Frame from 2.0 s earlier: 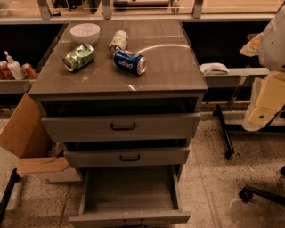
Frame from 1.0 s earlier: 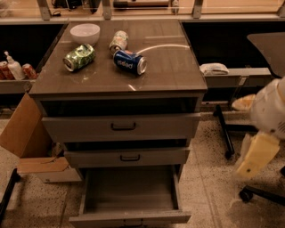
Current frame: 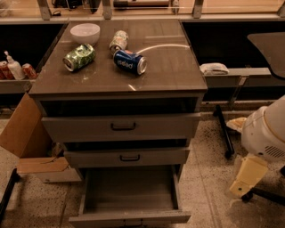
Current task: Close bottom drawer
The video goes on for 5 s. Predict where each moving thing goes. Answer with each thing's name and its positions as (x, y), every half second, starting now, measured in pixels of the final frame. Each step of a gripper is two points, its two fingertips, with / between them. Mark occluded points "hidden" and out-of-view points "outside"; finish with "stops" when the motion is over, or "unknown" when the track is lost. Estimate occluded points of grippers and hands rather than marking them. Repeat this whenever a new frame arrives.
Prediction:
robot gripper with yellow fingers: (227, 124)/(229, 194) (216, 143)/(216, 207) (206, 162)/(203, 220) (198, 176)/(192, 226) (195, 181)/(185, 226) (188, 190)/(180, 226) (182, 204)/(177, 224) (180, 210)/(178, 220) (179, 215)/(178, 221) (178, 220)/(177, 224) (177, 224)/(177, 226)

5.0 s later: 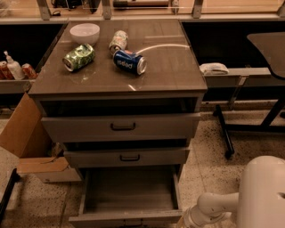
gray drawer with black handle: (130, 196) (130, 195) (130, 194) (130, 193) (130, 189) (130, 186) (130, 183) (130, 177) (130, 175) stops
robot gripper with yellow fingers: (177, 224)/(177, 226) (172, 223)/(171, 226) (166, 222)/(166, 226) (161, 219)/(161, 223) (160, 214)/(160, 218) (158, 208)/(158, 212) (157, 203)/(157, 206) (155, 196)/(155, 199) (154, 193)/(154, 196) (153, 192)/(153, 195) (152, 191)/(152, 194)

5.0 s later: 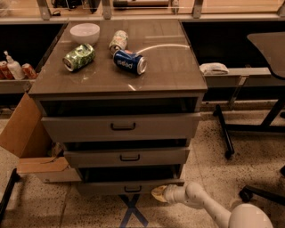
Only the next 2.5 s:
gray drawer with black handle: (130, 173) (130, 170) (130, 168) stops
robot gripper with yellow fingers: (152, 191)/(152, 194) (150, 186)/(151, 189) (150, 184)/(151, 187) (151, 183)/(151, 186) (152, 185)/(152, 188) (153, 186)/(153, 190)

